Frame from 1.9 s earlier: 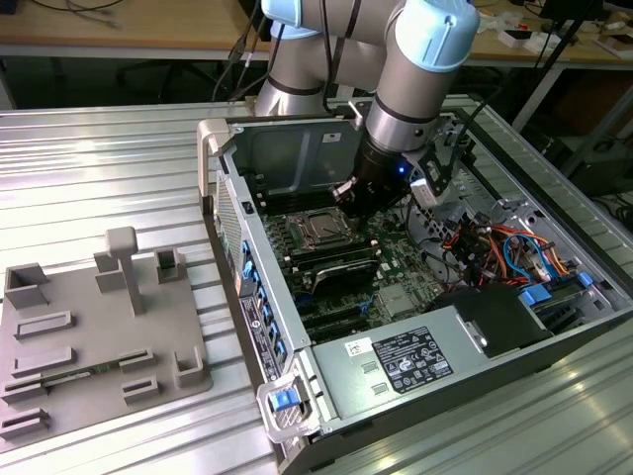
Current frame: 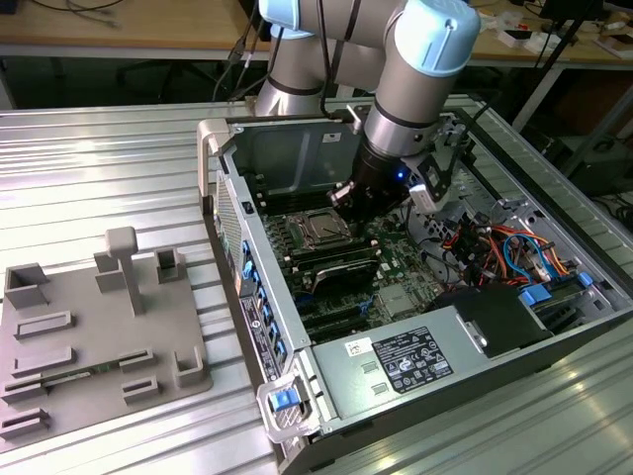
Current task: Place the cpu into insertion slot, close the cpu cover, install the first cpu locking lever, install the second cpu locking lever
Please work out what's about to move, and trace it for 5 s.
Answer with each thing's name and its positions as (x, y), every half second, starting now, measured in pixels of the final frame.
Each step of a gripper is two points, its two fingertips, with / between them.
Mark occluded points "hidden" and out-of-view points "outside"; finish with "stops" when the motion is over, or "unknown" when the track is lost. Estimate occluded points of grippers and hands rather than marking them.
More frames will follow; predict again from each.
gripper: (359, 228)/(358, 228) (350, 230)/(350, 230) (341, 233)/(341, 233) (332, 237)/(332, 237) (330, 237)/(330, 237) (325, 239)/(325, 239) (312, 242)/(312, 242) stops

